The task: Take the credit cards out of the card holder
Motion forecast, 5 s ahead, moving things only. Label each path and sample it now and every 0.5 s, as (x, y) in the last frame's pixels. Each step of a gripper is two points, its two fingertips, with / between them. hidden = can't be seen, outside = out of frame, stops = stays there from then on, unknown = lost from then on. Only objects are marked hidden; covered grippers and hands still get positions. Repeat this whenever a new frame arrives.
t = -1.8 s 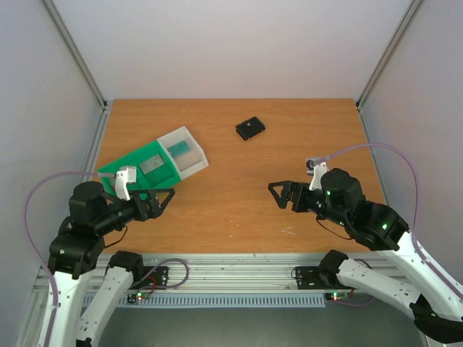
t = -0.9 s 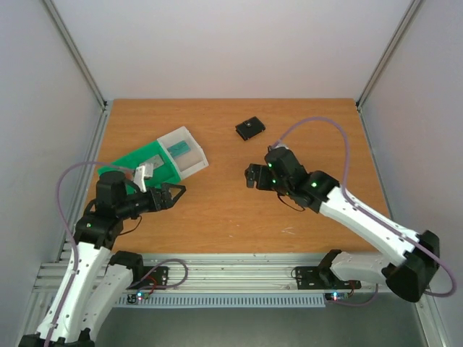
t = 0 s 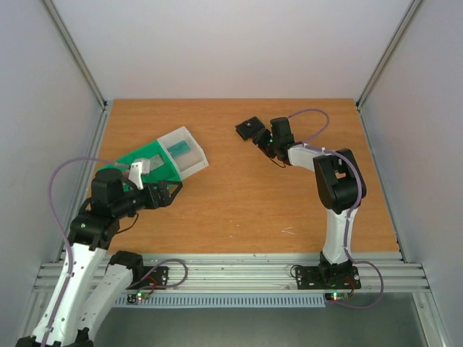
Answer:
black card holder: (250, 128) (249, 127) (248, 126) (249, 127) (253, 144) (248, 174) (235, 202) (226, 219) stops
robot's left gripper: (162, 185)/(181, 184) (160, 187)/(180, 187) (159, 188)/(180, 188) (158, 188)/(179, 188) (161, 189)/(180, 185) (175, 196)/(191, 194) (196, 209)/(210, 210) (208, 216)/(220, 216) (215, 220)/(225, 220) (216, 220)/(224, 220) (219, 221)/(221, 221)
robot's right gripper: (253, 137)/(261, 144) (250, 128)/(255, 136) (252, 130)/(255, 134) (254, 133)/(254, 133) (259, 148)/(259, 148) (262, 176)/(262, 176) (239, 209)/(239, 209) (234, 220)/(234, 220) stops

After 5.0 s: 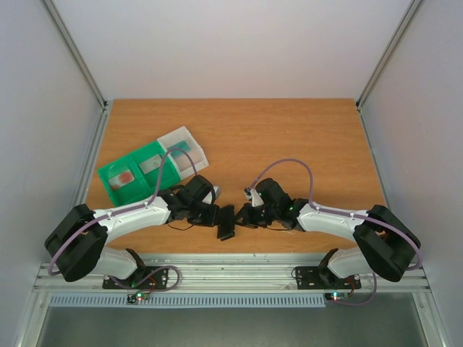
black card holder: (226, 222) (226, 223) (229, 223) (230, 225) (229, 224) (234, 225) (237, 225) stops
robot's right gripper: (232, 221)/(232, 222) (234, 223)/(234, 223) (237, 223)/(238, 223) (241, 227)/(244, 227) (236, 221)/(246, 222) (232, 220)/(244, 222) (249, 223)/(257, 224) (240, 219)/(254, 219) (229, 224)/(245, 224) (231, 225)/(246, 225) (241, 224)/(252, 223)

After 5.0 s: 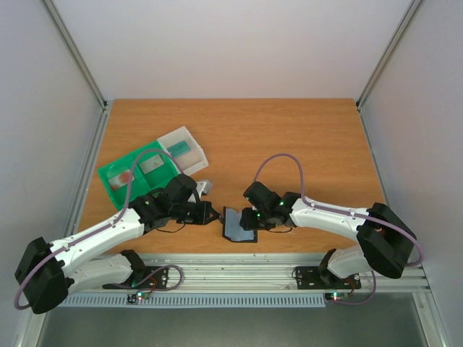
robot's right gripper: (241, 224)/(252, 223) (240, 221)/(252, 221) (229, 224)/(244, 224) (228, 226)/(242, 226) (237, 225)/(249, 225) (237, 219)/(250, 218) (227, 224)/(242, 223) (227, 225)/(240, 224) (234, 225)/(245, 224) (246, 221)/(253, 221) (234, 221)/(241, 221)

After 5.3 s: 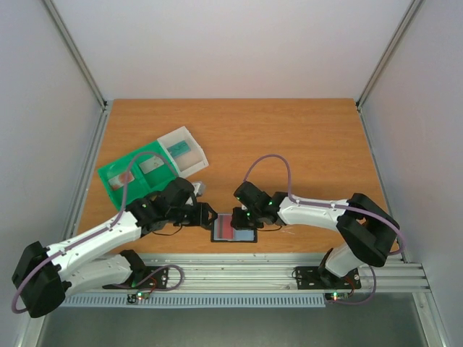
robot's left gripper: (206, 216)/(217, 216) (209, 222)/(220, 221) (214, 225)/(224, 223) (217, 222)/(226, 220) (217, 223)/(227, 221) (218, 223)/(228, 221) (218, 223)/(228, 221) (216, 223)/(227, 220) (217, 224)/(228, 222) (221, 223)/(228, 221) (225, 222)/(230, 220)

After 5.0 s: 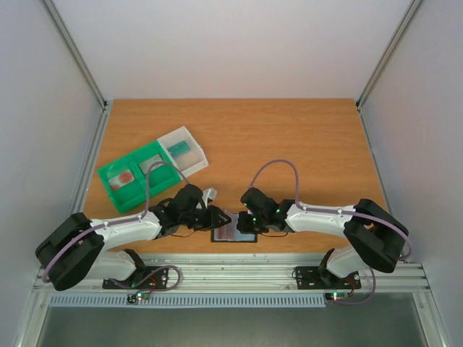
red and white credit card: hidden hidden hidden (241, 227) (240, 227) (239, 226) (237, 226) (228, 224) (224, 216) (226, 209) (229, 211)
robot's left gripper: (225, 222)/(231, 220) (230, 221)/(235, 219) (233, 218)/(239, 216) (230, 219)/(235, 218) (228, 224)/(233, 222) (232, 223)/(236, 222) (233, 221)/(233, 221) (223, 220)/(224, 220) (218, 211)/(218, 211) (220, 201)/(220, 201) (220, 206)/(222, 205)
robot's right gripper: (238, 227)/(240, 227) (251, 218)/(253, 218) (255, 217)/(258, 217) (250, 220)/(253, 220) (246, 224)/(248, 224) (245, 224)/(247, 224) (245, 223)/(246, 224) (246, 224)/(248, 224) (240, 218)/(244, 218) (233, 214)/(240, 216) (233, 217)/(233, 217)

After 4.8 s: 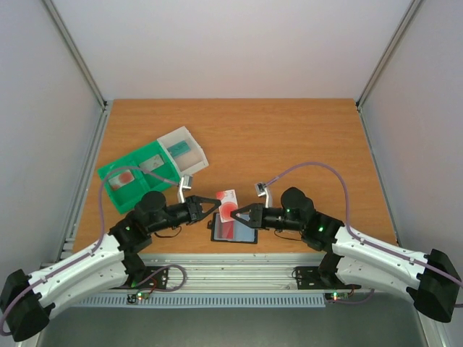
red and white credit card: (228, 206) (231, 220) (234, 234) (235, 245) (232, 246) (230, 238) (219, 217) (197, 201) (167, 191) (138, 181) (123, 176)
robot's left gripper: (220, 203)/(220, 203) (220, 218)/(224, 219) (217, 236)/(218, 240) (220, 239)/(219, 241) (218, 242)/(218, 242) (217, 236)/(217, 236) (212, 216)/(212, 216) (188, 196)/(189, 196) (165, 178)/(165, 178) (128, 173)/(128, 173) (115, 175)/(116, 175)
robot's right gripper: (232, 215)/(232, 215) (243, 234)/(243, 234) (250, 251)/(250, 251) (244, 252)/(244, 252) (240, 251)/(240, 251) (241, 244)/(248, 233) (243, 227)/(260, 214) (244, 221)/(263, 210) (242, 224)/(259, 214) (239, 226)/(255, 216) (240, 228)/(256, 217)

